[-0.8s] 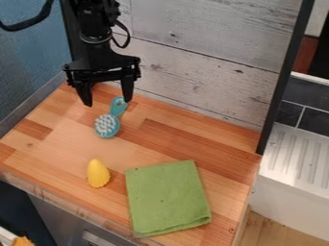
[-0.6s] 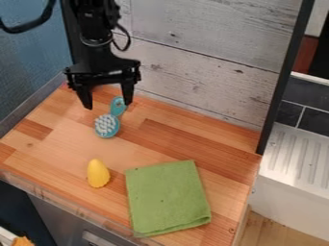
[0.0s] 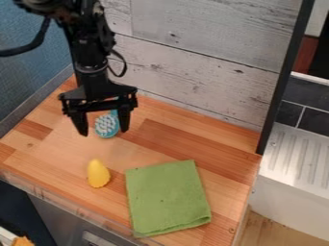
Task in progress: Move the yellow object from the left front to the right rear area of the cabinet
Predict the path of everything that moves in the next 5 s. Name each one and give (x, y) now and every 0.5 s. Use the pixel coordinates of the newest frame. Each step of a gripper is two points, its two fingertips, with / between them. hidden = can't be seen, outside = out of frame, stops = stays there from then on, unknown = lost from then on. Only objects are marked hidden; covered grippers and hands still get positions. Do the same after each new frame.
yellow toy corn: (98, 174) (98, 174) (98, 174) (99, 172) (100, 160) (123, 138) (157, 124) (186, 130) (205, 137) stops
black robot gripper: (85, 136)/(124, 131) (69, 158)/(109, 157) (74, 171)/(114, 171) (86, 177)/(114, 177) (88, 167)/(112, 166) (112, 144)/(135, 144) (146, 129)/(169, 130) (175, 135)/(197, 137) (194, 141)/(216, 144) (187, 143)/(220, 148) (187, 135)/(224, 140)

